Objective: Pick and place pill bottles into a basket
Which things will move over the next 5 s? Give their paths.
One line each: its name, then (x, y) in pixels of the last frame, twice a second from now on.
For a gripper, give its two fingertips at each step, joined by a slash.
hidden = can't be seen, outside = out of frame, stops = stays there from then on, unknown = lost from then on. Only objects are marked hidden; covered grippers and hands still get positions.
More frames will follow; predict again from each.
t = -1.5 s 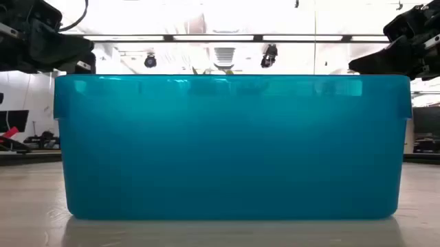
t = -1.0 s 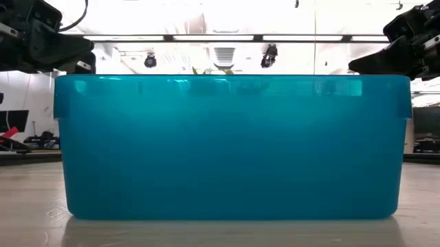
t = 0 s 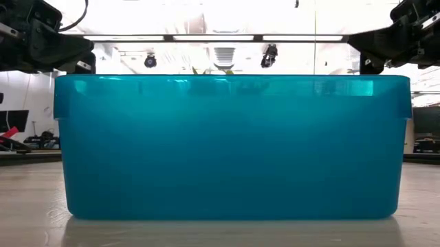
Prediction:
robot's right gripper: (346, 40)/(346, 40) (346, 34)/(346, 34) (338, 9)/(338, 9) outside outside outside outside/(278, 7) (280, 15)/(282, 24) (273, 38)/(274, 44) (270, 62)/(267, 70) (266, 81)/(264, 88)

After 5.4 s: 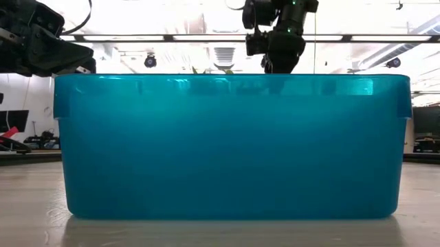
white pill bottle: hidden hidden hidden hidden hidden hidden hidden hidden hidden (280, 68) (282, 52)
robot's right gripper: (272, 95)/(270, 100) (273, 108)/(270, 111) (272, 116)/(269, 119) (269, 124)/(267, 128) (271, 137)/(268, 140) (269, 138)/(266, 141) (268, 138)/(266, 140) (269, 128)/(268, 131) (271, 81)/(269, 86) (284, 57)/(279, 65) (287, 31)/(281, 44)

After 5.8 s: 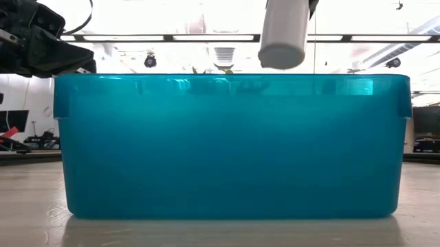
teal plastic basket: (232, 146) (232, 146) (232, 146) (232, 146) (232, 143) (232, 143) (236, 144) (241, 145) stops
white pill bottle: (285, 27) (291, 74) hidden hidden hidden hidden hidden hidden hidden hidden hidden
robot's right gripper: (287, 3)/(279, 25) (292, 58)/(283, 75) (296, 106)/(286, 115) (287, 109)/(280, 116) (292, 126)/(284, 131) (295, 127)/(285, 133) (298, 130)/(287, 136) (295, 110)/(283, 121) (299, 126)/(288, 132) (299, 132)/(288, 137) (299, 133)/(288, 137)

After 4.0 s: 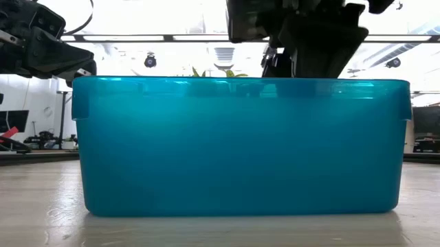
robot's right gripper: (299, 126)/(288, 132) (299, 132)/(288, 137) (299, 133)/(288, 137) (298, 134)/(285, 138) (297, 122)/(284, 130) (292, 86)/(280, 101) (285, 94)/(276, 100) (279, 113)/(272, 113) (277, 123)/(269, 121) (275, 134)/(268, 131) (274, 136)/(269, 133)

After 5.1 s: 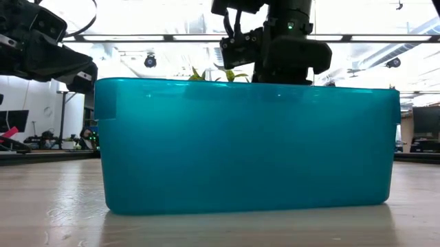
white pill bottle: hidden hidden hidden (298, 9) (311, 27) (327, 64) (332, 90) (331, 89) (327, 49) (329, 0) (333, 6)
robot's right gripper: (273, 135)/(269, 133) (275, 124)/(271, 124) (275, 36)/(272, 46) outside outside/(305, 24) (326, 36)/(313, 58) (334, 70)/(322, 86) (338, 70)/(326, 87) (325, 21)/(315, 43) outside outside

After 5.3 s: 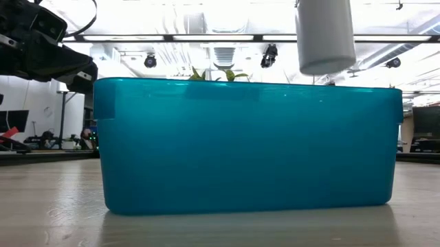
white pill bottle: (324, 16) (331, 53) (332, 78) (342, 113) (347, 131) (349, 143) (348, 142) (346, 141) hidden hidden hidden
robot's right gripper: outside/(314, 17) (325, 14)/(311, 32) (335, 44)/(319, 58) (345, 78)/(328, 87) (347, 97)/(330, 103) (352, 106)/(333, 111) (353, 105)/(330, 111) (349, 102)/(325, 110) (355, 102)/(327, 112) (341, 94)/(316, 106) (288, 65)/(274, 82)

